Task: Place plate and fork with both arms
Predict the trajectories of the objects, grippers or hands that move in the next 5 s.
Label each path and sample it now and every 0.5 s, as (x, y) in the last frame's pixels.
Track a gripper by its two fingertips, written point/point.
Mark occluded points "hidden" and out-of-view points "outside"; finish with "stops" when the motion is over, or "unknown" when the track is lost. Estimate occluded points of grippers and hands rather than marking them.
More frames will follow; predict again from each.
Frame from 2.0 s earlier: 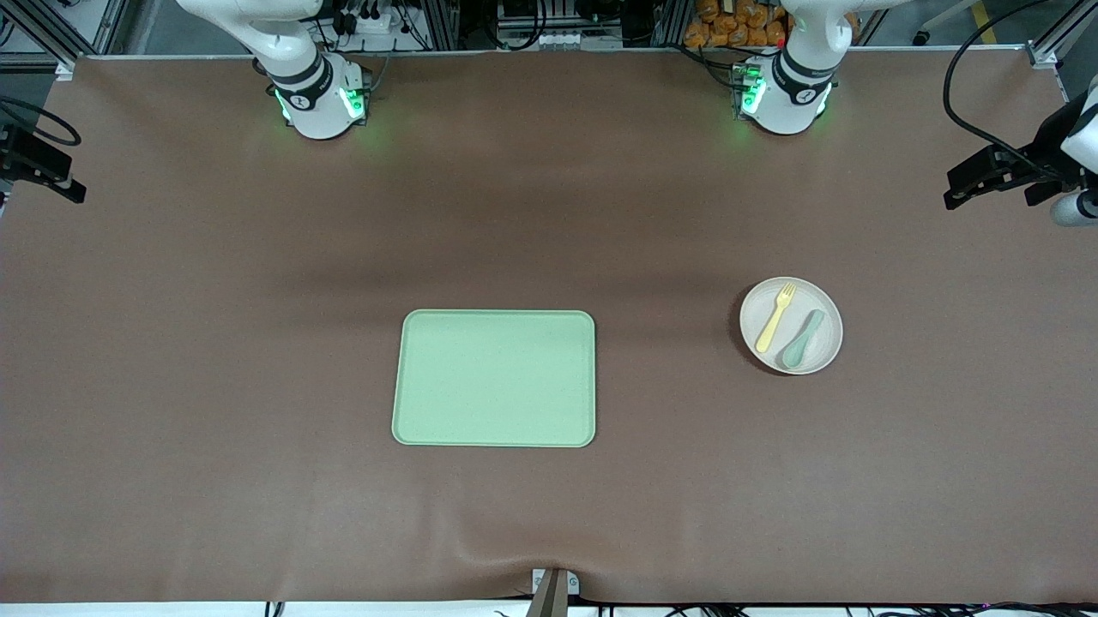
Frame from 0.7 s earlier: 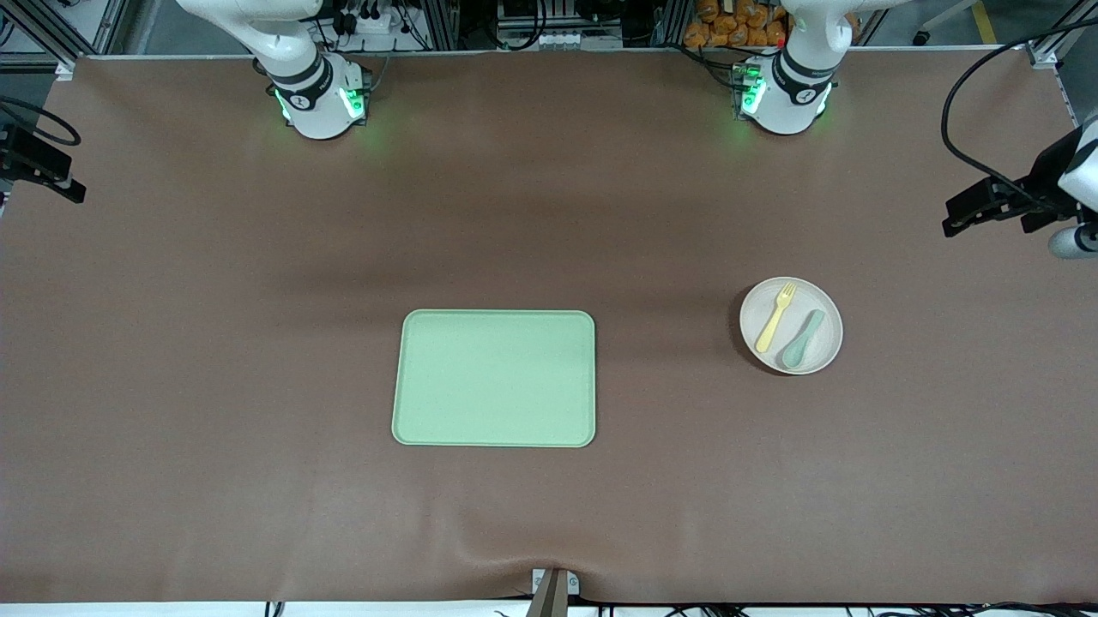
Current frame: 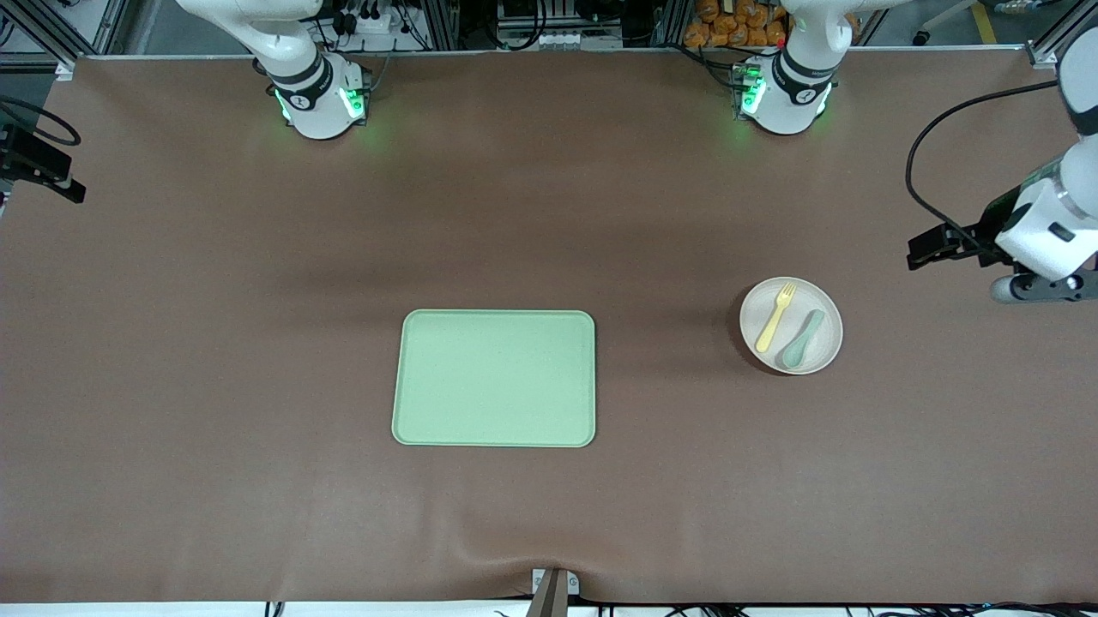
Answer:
round beige plate: (791, 326) (791, 326) (791, 326) (791, 326) (791, 326) (790, 326) (789, 326) (788, 326) (786, 328) (774, 336) (740, 346)
yellow fork: (776, 317) (776, 317) (776, 317) (776, 317) (776, 317) (775, 317) (775, 317) (774, 317) (772, 319) (762, 327) (726, 338)
pale green spoon: (801, 339) (801, 339) (801, 339) (801, 339) (801, 339) (801, 340) (800, 340) (800, 341) (798, 343) (790, 351) (756, 362)
robot's left gripper: (912, 265)/(977, 261) (876, 292)/(934, 289) (876, 298)/(931, 305) (858, 313)/(909, 324) (848, 335)/(891, 351) (825, 334)/(859, 349) (825, 337)/(847, 347) (827, 339)/(839, 345) (832, 343)/(834, 344) (827, 354)/(829, 355) (797, 365)/(799, 366)

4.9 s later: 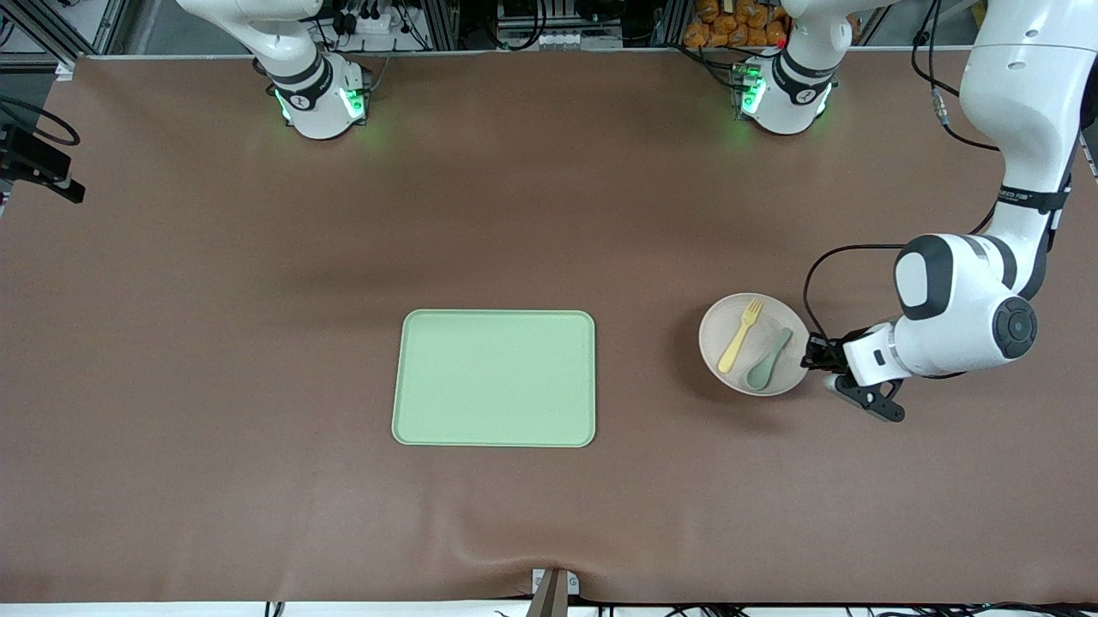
round beige plate: (753, 344) (699, 353) (644, 361) (601, 373) (562, 377) (529, 379) stops
yellow fork: (739, 336) (684, 345) (629, 355) (587, 366) (549, 372) (520, 375) stops
pale green spoon: (769, 360) (716, 368) (663, 375) (621, 383) (581, 385) (549, 384) stops
robot's left gripper: (805, 363)/(806, 364) (753, 369)/(755, 370) (699, 368)/(701, 369) (652, 375)/(654, 376) (611, 375)/(613, 375) (576, 368)/(578, 368) (577, 367)/(580, 367) (565, 376)/(600, 373) (706, 378)/(762, 368) (836, 346)/(897, 333) (896, 302)/(964, 293)
robot's right gripper: (7, 204)/(84, 198) (7, 204)/(84, 199) (7, 204)/(84, 199) (7, 204)/(84, 199) (7, 204)/(84, 199) (7, 204)/(83, 199) (7, 204)/(83, 199) (12, 207)/(88, 201) (82, 245)/(150, 235) (233, 312)/(294, 301) (379, 367)/(434, 358)

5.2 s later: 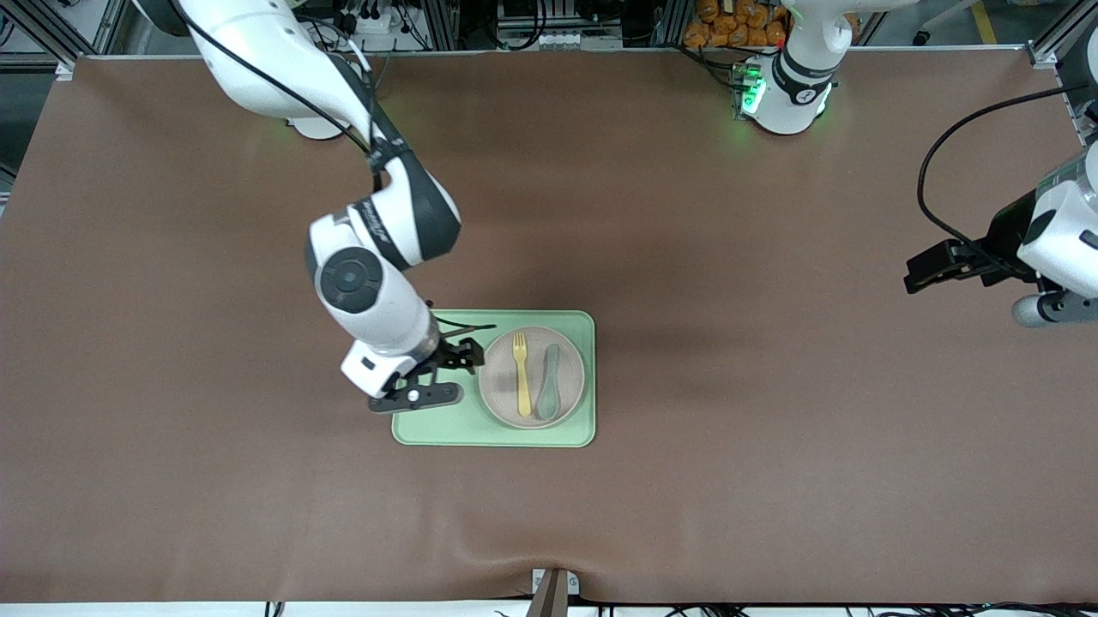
yellow fork: (522, 374) (522, 374) (522, 374) (522, 374) (522, 374) (522, 376) (497, 390) (451, 404) (439, 393) stops
robot's left gripper: (911, 287)/(980, 279) (932, 271)/(1003, 267) (931, 266)/(1003, 261) (933, 264)/(1004, 260) (944, 258)/(1017, 255) (948, 244)/(1021, 239) (947, 241)/(1020, 237) (946, 239)/(1020, 234) (926, 229)/(1000, 227) stops
robot's right gripper: (418, 378)/(470, 369) (473, 383)/(516, 374) (498, 375)/(530, 367) (502, 374)/(528, 368) (514, 370)/(532, 366) (518, 371)/(525, 369) (503, 385)/(510, 384) (444, 400)/(451, 399) (434, 386)/(441, 385) (418, 384)/(446, 382) (328, 372)/(382, 375)

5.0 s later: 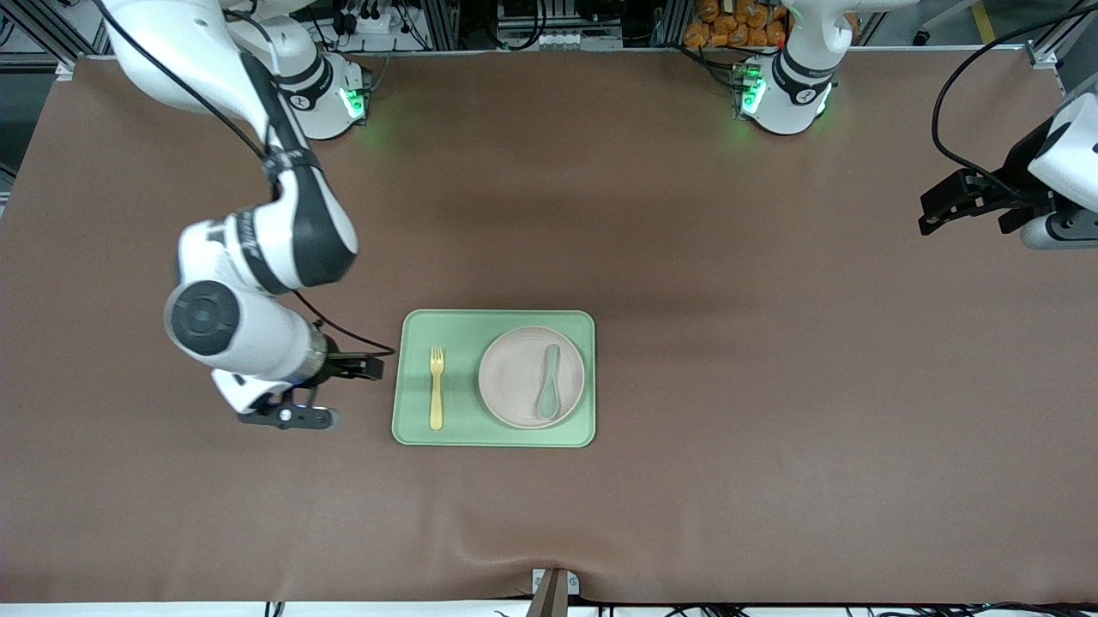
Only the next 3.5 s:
robot's left gripper: (925, 229)/(998, 227) (935, 229)/(1008, 225) (955, 230)/(1027, 224) stops
robot's right gripper: (321, 371)/(375, 374) (196, 338)/(256, 340) (72, 291)/(137, 291) (39, 225)/(107, 225) (32, 216)/(100, 219) (43, 213)/(118, 215) stops

